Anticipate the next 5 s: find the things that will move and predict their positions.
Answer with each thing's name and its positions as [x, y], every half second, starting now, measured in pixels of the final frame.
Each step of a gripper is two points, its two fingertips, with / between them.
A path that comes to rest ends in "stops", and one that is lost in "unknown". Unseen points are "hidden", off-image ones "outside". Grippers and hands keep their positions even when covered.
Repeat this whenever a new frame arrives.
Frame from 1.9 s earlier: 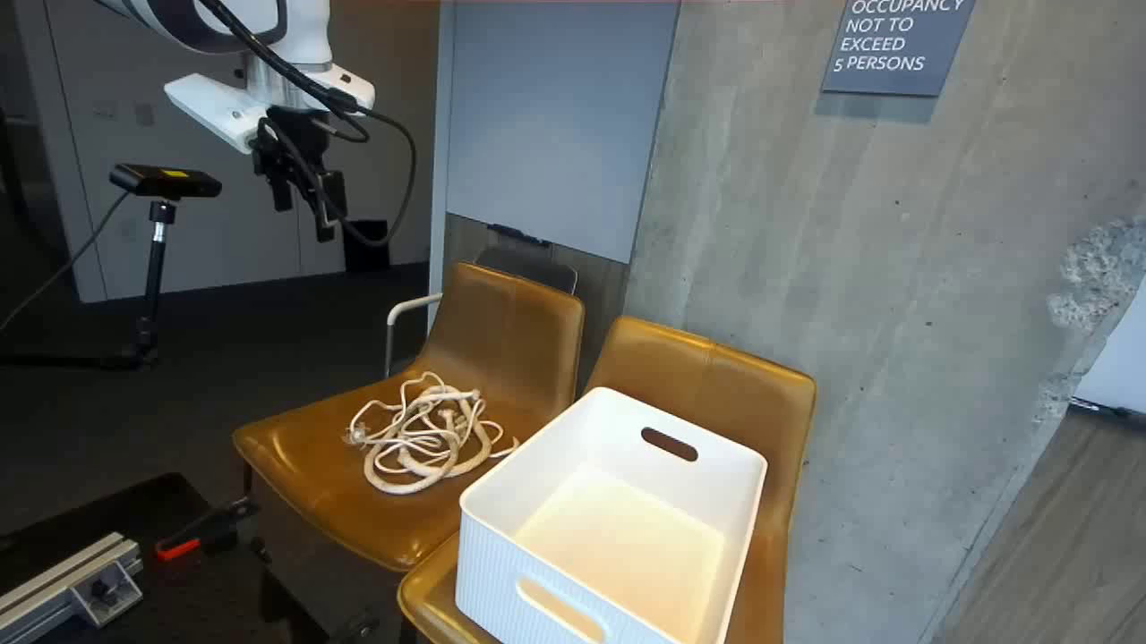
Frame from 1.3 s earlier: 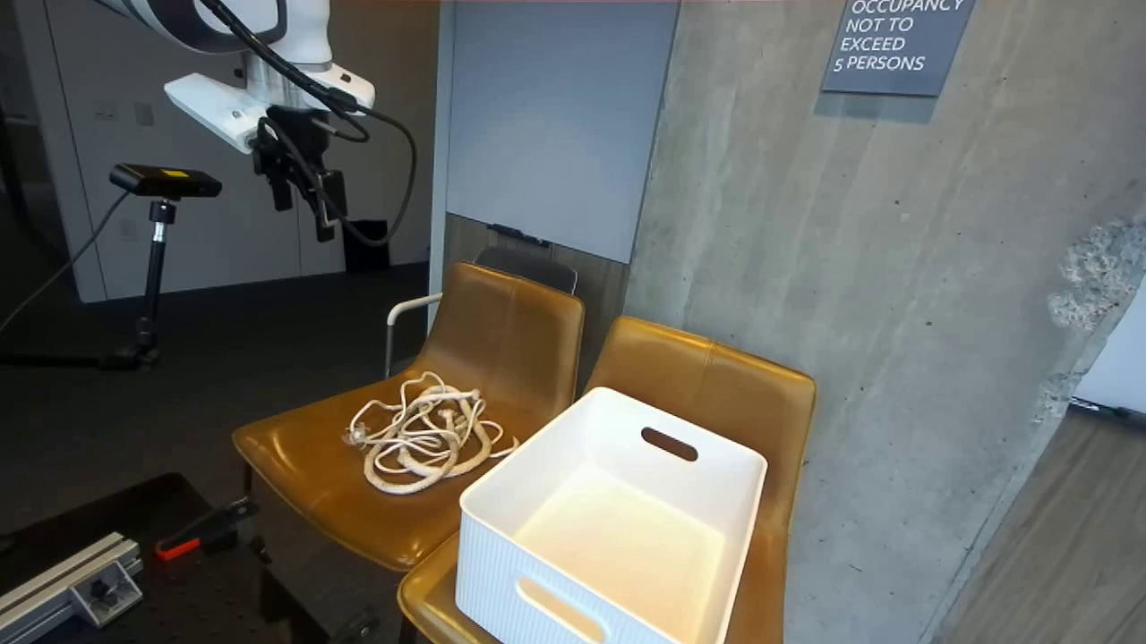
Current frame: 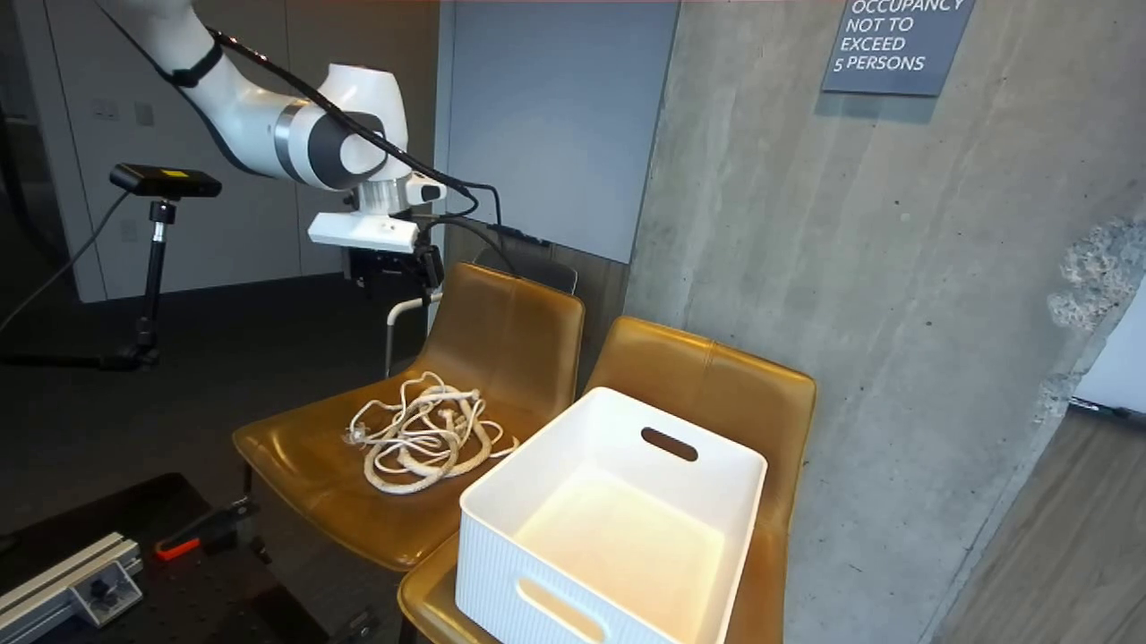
long thin white rope: [423, 417] [423, 417] [423, 417] [423, 420] [427, 424] [432, 419] [447, 389] [476, 339] [509, 283] [547, 271] [587, 287]
gripper: [426, 304]/[376, 298] [443, 355]/[393, 353] [423, 395]/[373, 396] [422, 427]/[373, 432] [429, 439]/[402, 443] [432, 402]/[430, 402] [468, 296]/[466, 296] [530, 173]/[528, 173] [609, 20]/[606, 21] outside outside

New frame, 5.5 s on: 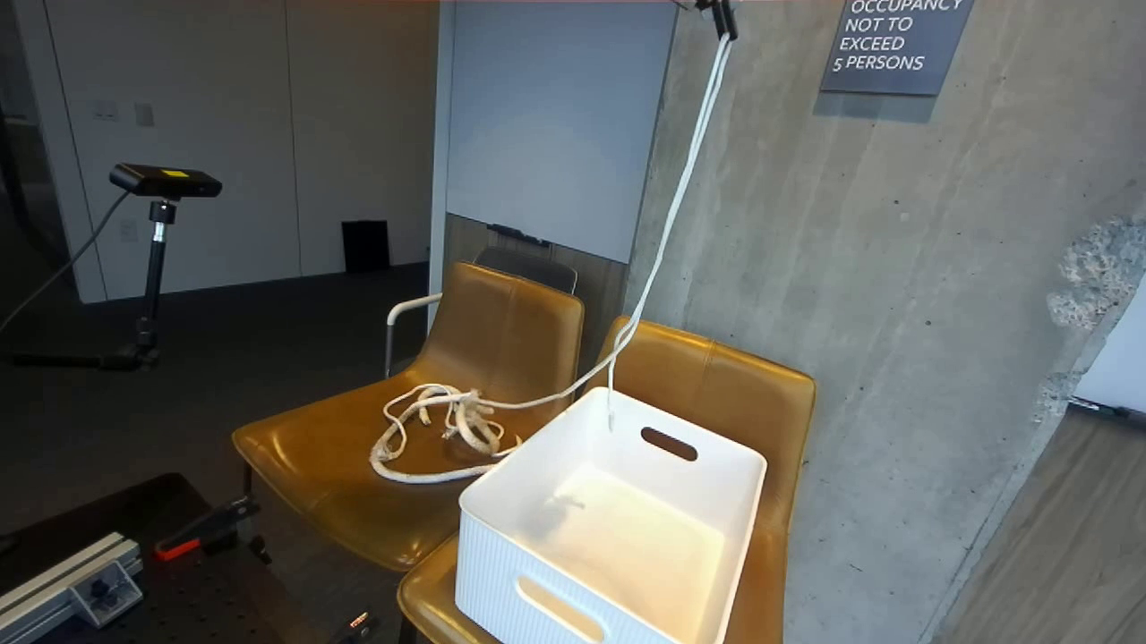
long thin white rope: [630, 304] [606, 357] [581, 409] [558, 459] [555, 469] [552, 479] [550, 488] stops
gripper: [736, 40]/[733, 41] [659, 205]/[657, 205] [631, 315]/[628, 315] [605, 395]/[602, 395] [573, 407]/[571, 407] [635, 396]/[624, 398] [615, 360]/[571, 366] [465, 318]/[417, 314] [410, 340]/[359, 336] [436, 386]/[384, 387] [445, 425]/[395, 430]

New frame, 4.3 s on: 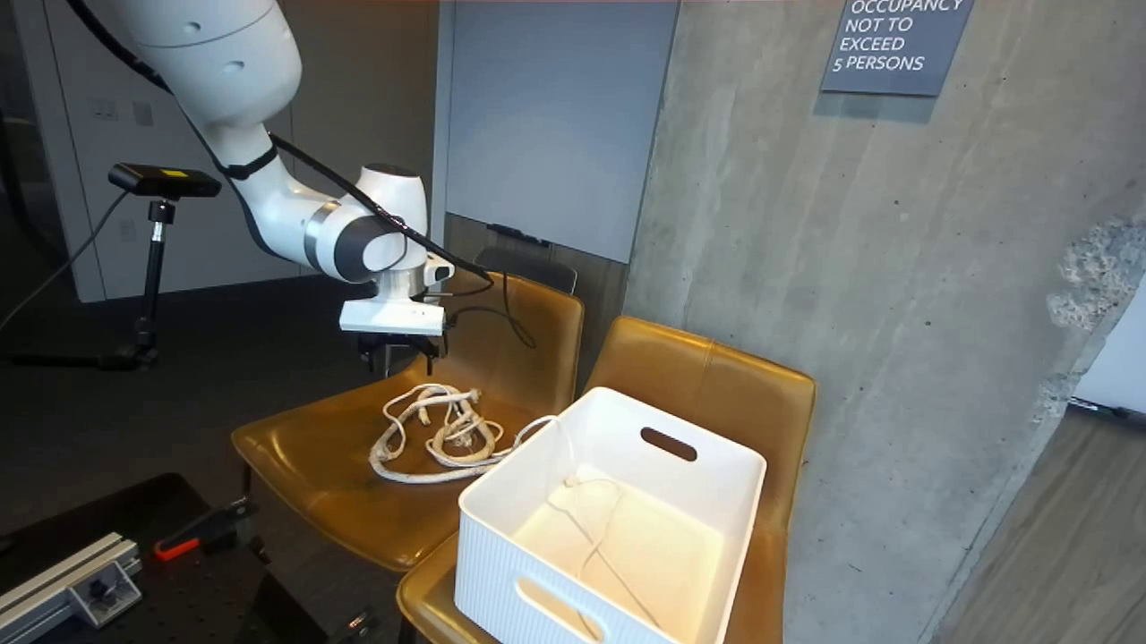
long thin white rope: [550, 488] [550, 488] [550, 488] [550, 488] [550, 488] [554, 479] [578, 458] [621, 440] [619, 450] [594, 474] [569, 497]
thick white rope: [453, 429] [453, 429] [454, 431] [455, 433] [460, 431] [486, 407] [572, 362] [676, 300] [684, 317] [645, 373] [607, 429]
gripper: [428, 371]/[377, 370] [437, 415]/[387, 419] [470, 438]/[423, 446] [473, 457]/[430, 464] [460, 456]/[444, 459] [485, 405]/[479, 406] [574, 302]/[568, 303] [683, 198]/[675, 200] [639, 196]/[631, 197] [627, 267]/[618, 268] [601, 317]/[592, 316]

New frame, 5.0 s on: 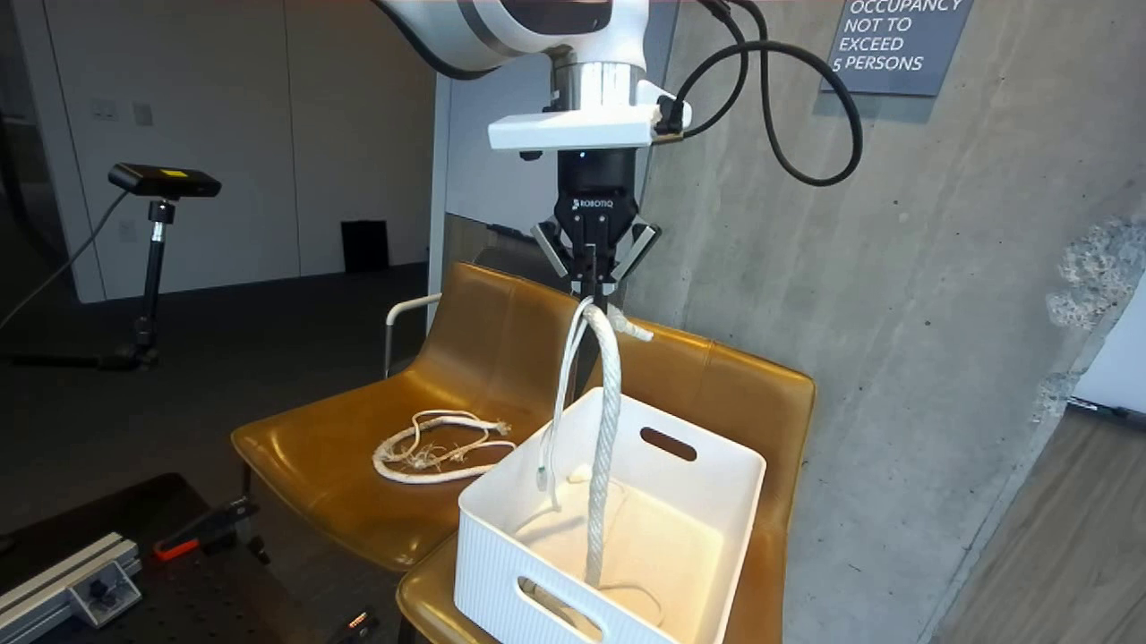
long thin white rope: [569, 497] [580, 499] [586, 518] [591, 537] stops
thick white rope: [607, 429] [622, 426] [626, 507] [627, 589] stops
thick white braided rope: [426, 454] [426, 454] [426, 454] [426, 454] [426, 454] [426, 454] [426, 454] [426, 454] [434, 454] [445, 453] [473, 422]
thin white frayed rope: [441, 431] [441, 431] [441, 431] [441, 431] [441, 431] [441, 431] [441, 431] [441, 431] [442, 432] [447, 433] [471, 417]
gripper: [601, 317]/[592, 316] [610, 321]/[601, 320] [666, 309]/[623, 308] [581, 302]/[521, 299] [450, 327]/[392, 319] [400, 357]/[340, 354] [420, 409]/[364, 419] [423, 454]/[372, 472] [423, 471]/[386, 488] [423, 472]/[413, 477] [468, 427]/[462, 430]

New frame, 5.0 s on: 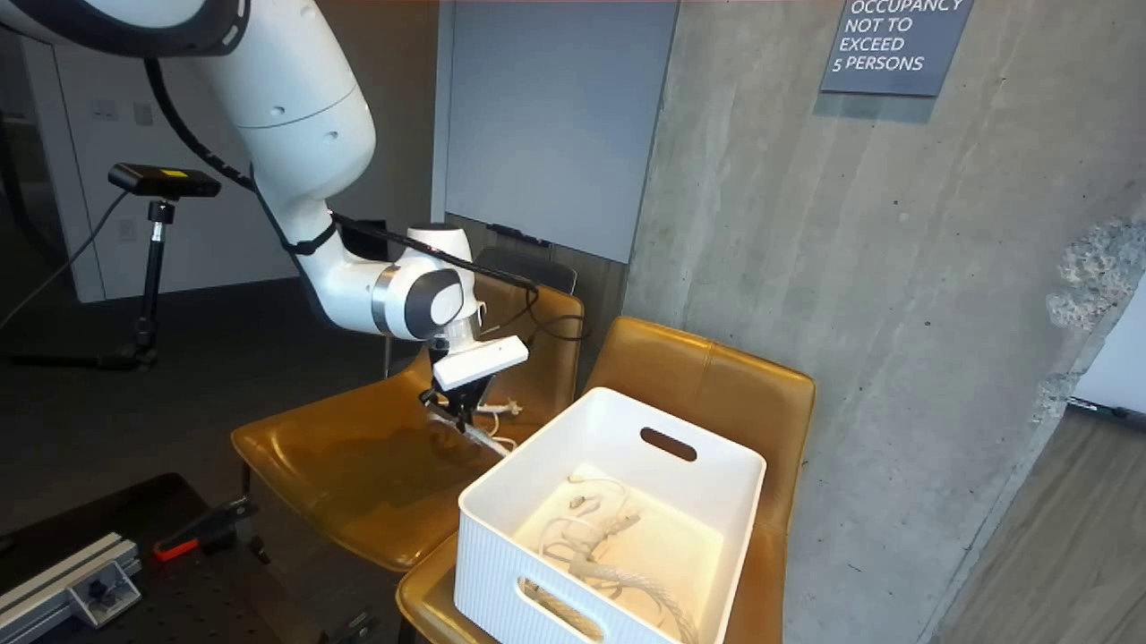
thick white rope: [627, 589] [627, 589] [627, 589] [627, 589] [627, 589] [627, 589] [627, 589] [627, 589] [627, 589] [620, 589] [602, 592]
thick white braided rope: [473, 422] [536, 352] [627, 272] [708, 196] [765, 129] [782, 158] [783, 222] [738, 287] [660, 330] [642, 376] [557, 499]
thin white frayed rope: [471, 417] [520, 373] [594, 314] [657, 258] [694, 213] [710, 239] [718, 292] [696, 344] [642, 377] [628, 414] [603, 510]
gripper: [468, 427]/[462, 430] [555, 316]/[550, 318] [653, 198]/[646, 202] [722, 115]/[714, 120] [778, 24]/[769, 31] outside [798, 46]/[788, 53] [752, 173]/[741, 178] [673, 217]/[663, 220] [687, 224]/[668, 229] [690, 227]/[630, 241]

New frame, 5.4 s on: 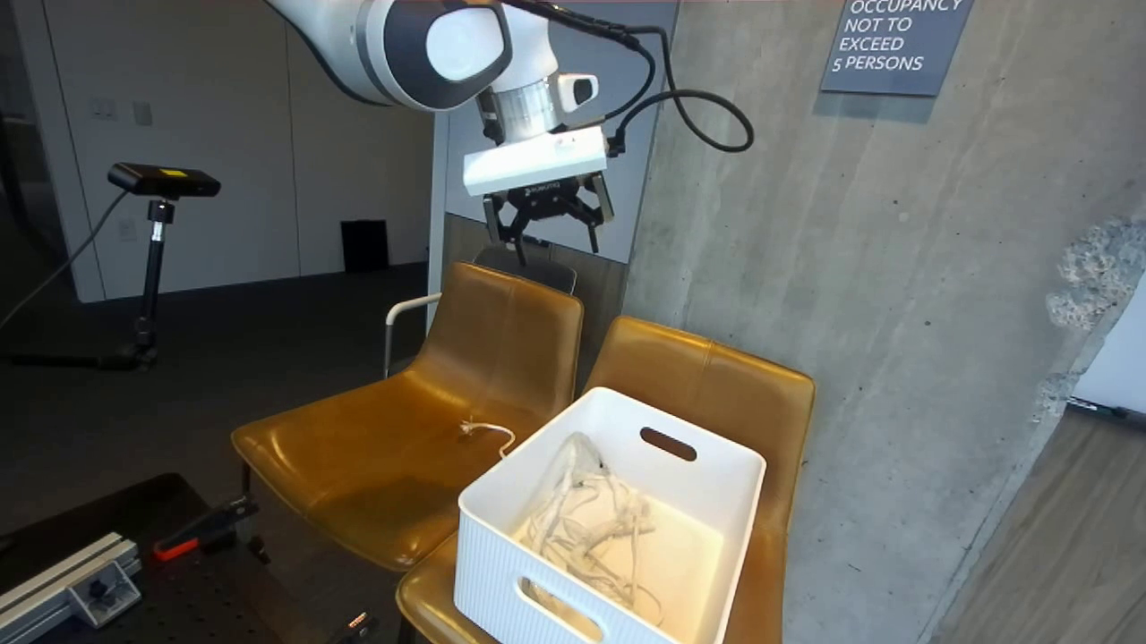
gripper: [593, 250]/[529, 263] [510, 308]/[453, 317] [492, 371]/[444, 386] [491, 400]/[451, 422] [501, 409]/[463, 432] [528, 428]/[490, 452] [545, 441]/[506, 463] [513, 439]/[480, 457] [518, 446]/[485, 462] [512, 453]/[501, 459] [513, 449]/[509, 451]

